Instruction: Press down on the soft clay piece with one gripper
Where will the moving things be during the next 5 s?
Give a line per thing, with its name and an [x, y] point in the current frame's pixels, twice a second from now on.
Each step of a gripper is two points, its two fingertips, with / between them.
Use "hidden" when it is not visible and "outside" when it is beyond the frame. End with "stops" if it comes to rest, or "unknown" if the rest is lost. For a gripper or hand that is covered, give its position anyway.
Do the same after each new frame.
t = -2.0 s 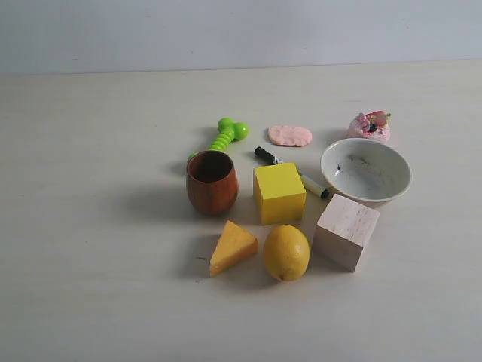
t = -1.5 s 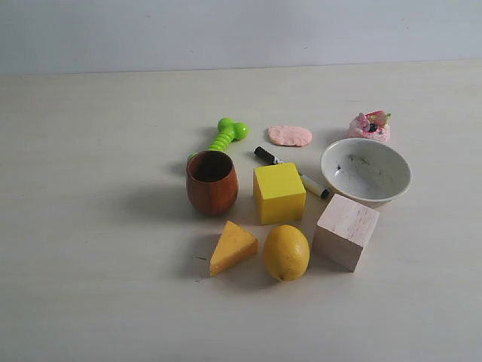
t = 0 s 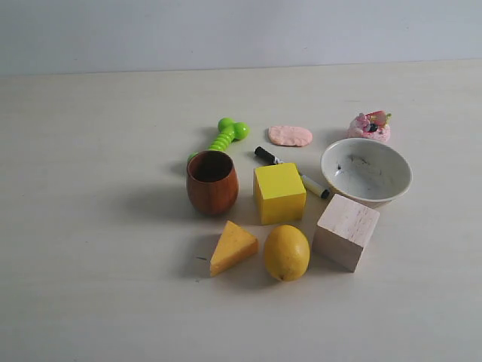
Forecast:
robot's right gripper: outside outside outside outside outside [349, 24]/[350, 24] [314, 65]/[314, 65] [293, 103]/[293, 103] [289, 121]/[289, 121] [289, 128]/[290, 128] [290, 137]/[290, 137]

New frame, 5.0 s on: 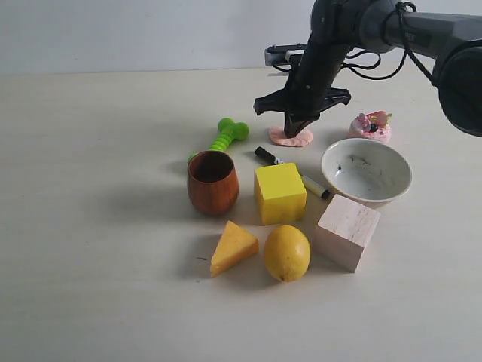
robot's right gripper: [290, 137]/[290, 137] [290, 147]/[290, 147] [290, 148]/[290, 148] [289, 146]/[290, 146] [289, 137]/[290, 137] [292, 134]/[292, 134] [284, 133]/[295, 132] [288, 132]/[290, 132] [290, 132]/[292, 132] [286, 136]/[298, 134] [285, 137]/[297, 136]

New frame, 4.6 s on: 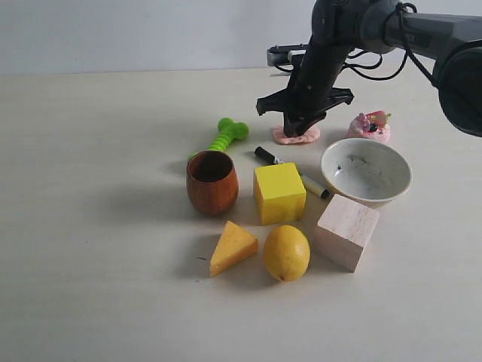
robot's right gripper: [286, 136]/[298, 135] [285, 137]/[296, 136] [280, 127]/[291, 126] [292, 129]/[292, 129] [283, 128]/[297, 126] [282, 136]/[297, 135] [282, 137]/[296, 135] [283, 126]/[297, 124] [292, 124]/[293, 124] [284, 47]/[284, 47] [318, 25]/[319, 25]

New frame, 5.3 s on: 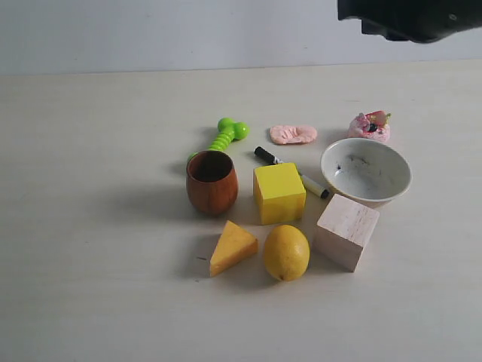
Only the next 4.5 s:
robot's right gripper: [363, 29]/[364, 29] outside outside outside outside outside outside stops

